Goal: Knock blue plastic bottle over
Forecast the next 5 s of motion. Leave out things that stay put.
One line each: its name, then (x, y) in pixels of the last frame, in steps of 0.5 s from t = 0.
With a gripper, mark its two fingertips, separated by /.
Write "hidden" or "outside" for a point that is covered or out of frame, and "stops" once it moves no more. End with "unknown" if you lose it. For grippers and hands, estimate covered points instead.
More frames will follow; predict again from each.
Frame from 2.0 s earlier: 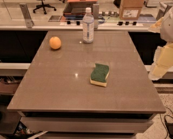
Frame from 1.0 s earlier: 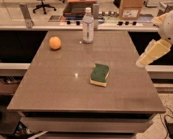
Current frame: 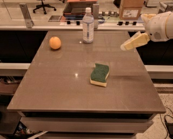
robot gripper with yellow fingers: (122, 48)/(142, 16) (117, 39)/(137, 12) (115, 36)/(135, 11) (109, 35)/(130, 10) (101, 34)/(124, 12) (93, 36)/(117, 17) (89, 36)/(111, 19) (87, 35)/(107, 19) (85, 33)/(103, 18) (82, 33)/(100, 18) (80, 34)/(97, 20)

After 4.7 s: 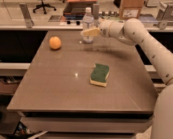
clear plastic bottle with blue label: (88, 27) (88, 27) (87, 27) (86, 27) (86, 27) (87, 27) (90, 27) (95, 26) (101, 24) (104, 22) (104, 23)
robot gripper with yellow fingers: (81, 34)/(99, 19) (80, 33)/(95, 20) (81, 29)/(88, 22) (81, 29)/(86, 23) (80, 29)/(85, 23) (81, 29)/(86, 23) (85, 29)/(90, 23) (90, 28)/(95, 22) (96, 26)/(100, 20) (97, 24)/(102, 19) (98, 25)/(102, 19)

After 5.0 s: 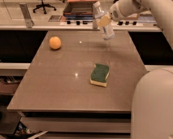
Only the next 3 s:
clear plastic bottle with blue label: (104, 23) (103, 27) (100, 32) (96, 37) (92, 41) stops
robot gripper with yellow fingers: (98, 25)/(102, 19) (96, 30)/(101, 24) (93, 34)/(97, 29) (90, 40)/(94, 33) (86, 44)/(90, 37) stops

